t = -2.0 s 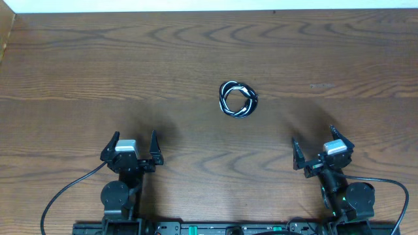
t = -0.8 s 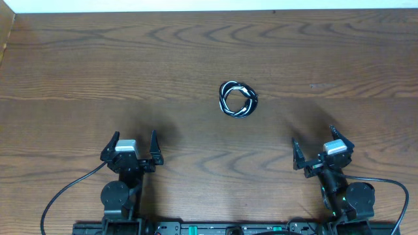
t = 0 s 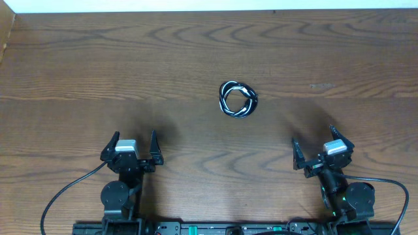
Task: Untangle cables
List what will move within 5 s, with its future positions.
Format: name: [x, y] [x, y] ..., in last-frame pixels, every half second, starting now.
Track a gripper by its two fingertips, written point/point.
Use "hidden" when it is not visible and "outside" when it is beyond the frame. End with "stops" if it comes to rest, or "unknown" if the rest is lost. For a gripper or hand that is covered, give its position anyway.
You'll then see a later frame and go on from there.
robot's left gripper: [120, 134]/[154, 133] [120, 134]/[154, 133] [120, 133]/[154, 133] [120, 133]/[154, 133] [117, 133]/[152, 132] [108, 119]/[146, 118] [112, 97]/[152, 99] [118, 88]/[157, 91] [168, 75]/[201, 80] [202, 72]/[225, 81] [218, 76]/[236, 84]
robot's right gripper: [293, 138]/[328, 128] [293, 138]/[328, 128] [293, 138]/[328, 128] [293, 138]/[328, 128] [293, 138]/[328, 128] [293, 138]/[328, 128] [294, 137]/[330, 126] [295, 129]/[331, 115] [300, 97]/[337, 88] [293, 95]/[326, 87] [294, 101]/[322, 95]

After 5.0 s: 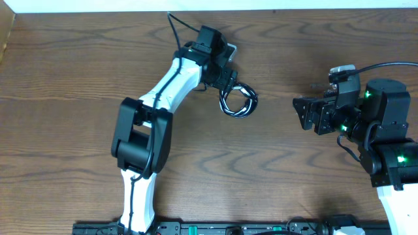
black cable: [239, 99] [239, 99] [236, 99] [232, 91] [229, 95] [232, 99] [232, 100] [232, 96] [232, 89] [234, 93] [223, 101]
white cable: [238, 99] [238, 99] [234, 99] [230, 91] [229, 94] [231, 99] [231, 100] [231, 96] [231, 89] [232, 93] [221, 99]
robot's left gripper: [218, 76]/[236, 84] [221, 83]/[232, 88] [225, 90]/[226, 91] [223, 74]/[224, 75] [222, 83]/[223, 83] [225, 86]/[226, 85] [229, 87]/[230, 87] [237, 81]/[238, 81] [249, 72]/[250, 72] [238, 74]/[239, 74] [226, 84]/[227, 85]
robot's right gripper: [294, 101]/[322, 95] [294, 103]/[321, 97] [291, 103]/[318, 99] [278, 87]/[299, 85] [255, 80]/[269, 83] [251, 88]/[256, 90] [241, 96]/[245, 97] [231, 95]/[233, 96] [225, 86]/[228, 87] [238, 85]/[242, 88] [236, 83]/[242, 81]

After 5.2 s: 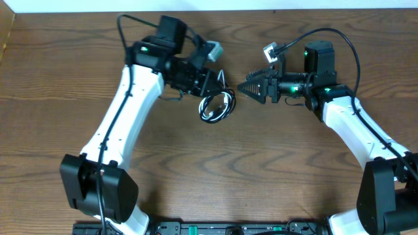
black cable: [218, 104] [224, 103] [229, 103] [235, 93] [250, 93] [259, 93] [260, 93] [256, 93] [260, 95] [267, 103] [270, 106]
white cable: [217, 102] [222, 100] [227, 101] [232, 94] [246, 95] [255, 92] [259, 91] [254, 96] [255, 99] [259, 103] [262, 104]
robot's left gripper: [221, 89]/[222, 89] [229, 87]/[229, 87] [222, 85]/[223, 85] [192, 82]/[193, 82] [217, 88]/[218, 88] [246, 85]/[247, 85] [255, 86]/[256, 85] [245, 97]/[268, 93] [215, 96]/[238, 96] [220, 99]/[242, 105] [237, 91]/[253, 104]
robot's right gripper: [238, 87]/[246, 79] [228, 100]/[231, 86] [230, 92]/[230, 92] [259, 96]/[259, 96] [271, 95]/[271, 95] [267, 92]/[267, 92] [260, 84]/[260, 84] [262, 81]/[262, 81] [267, 85]/[267, 85] [274, 90]/[274, 90] [279, 97]/[279, 97]

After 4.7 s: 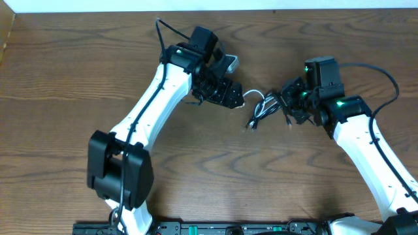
black cable: [270, 108] [270, 104] [269, 104] [261, 102] [235, 97] [229, 103] [230, 104] [230, 106] [235, 106] [246, 106] [257, 103]
white cable: [261, 105] [263, 103] [263, 103] [255, 102] [221, 101] [220, 109] [221, 108] [222, 107] [225, 106] [233, 106] [243, 99]
robot's left gripper: [222, 96]/[244, 103] [246, 92]/[258, 110] [272, 92]/[280, 113] [276, 103]/[276, 104] [236, 77]/[237, 77] [231, 77]/[231, 76] [231, 77]/[232, 76] [231, 77]/[231, 76] [203, 86]/[216, 78] [234, 92]/[246, 93] [247, 89]/[256, 93]
robot's right gripper: [277, 97]/[277, 97] [281, 91]/[281, 91] [276, 89]/[276, 89] [277, 88]/[277, 88] [281, 82]/[293, 94] [233, 101]/[246, 88] [230, 105]/[236, 97] [234, 101]/[234, 100] [244, 90]/[244, 90] [248, 87]/[248, 87] [260, 82]/[260, 82]

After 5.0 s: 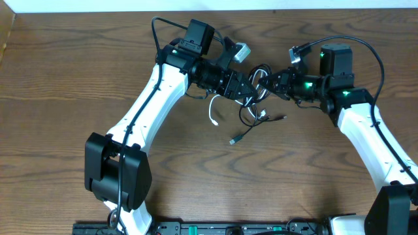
black cable: [257, 103] [256, 104] [257, 101] [257, 96] [257, 94] [258, 98] [264, 114] [264, 103] [267, 97] [272, 99] [274, 101]
white cable: [243, 99] [242, 100] [245, 95] [248, 90] [249, 89] [249, 94] [255, 110] [256, 102] [258, 96] [262, 102] [263, 107]
robot's left gripper: [247, 89]/[256, 93] [256, 88]/[266, 95] [257, 90]/[265, 95] [251, 87]/[259, 92] [251, 86]/[259, 92] [242, 82]/[251, 88] [246, 87]/[256, 93] [257, 98]/[266, 103] [265, 94]/[274, 100] [272, 94]/[281, 101] [278, 98]/[283, 102]
robot's right gripper: [260, 82]/[260, 82] [259, 82]/[259, 82] [260, 82]/[260, 82] [260, 82]/[260, 82] [260, 82]/[260, 82] [260, 85]/[260, 85] [264, 98]/[264, 98] [268, 96]/[268, 96] [276, 90]/[276, 90] stops

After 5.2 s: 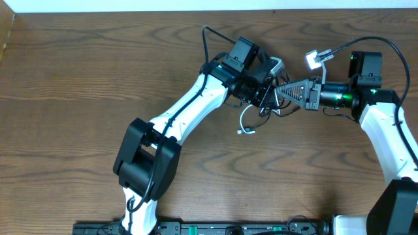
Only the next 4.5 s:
black cable: [274, 102] [268, 93] [248, 87] [226, 83] [232, 83] [251, 97] [251, 98] [251, 100] [264, 109] [266, 113]
white cable: [261, 108] [238, 82] [208, 76] [187, 80] [213, 76] [223, 80] [222, 80] [219, 83] [236, 83] [242, 113]
robot's left gripper: [277, 100]/[278, 101] [227, 79]/[228, 79] [184, 61]/[185, 61] [201, 66]/[202, 66] [229, 54]/[230, 54] [238, 61]/[238, 61] [238, 61]/[238, 61] [237, 60]/[238, 60] [216, 52]/[217, 51] [192, 59]/[193, 59]
robot's right gripper: [278, 89]/[278, 89] [310, 104]/[310, 104] [333, 115]/[333, 115] [291, 101]/[308, 102] [251, 87]/[263, 86] [230, 74]/[240, 77] [236, 74]/[245, 76] [219, 82]/[228, 84] [252, 99]/[262, 104] [274, 111]/[280, 113]

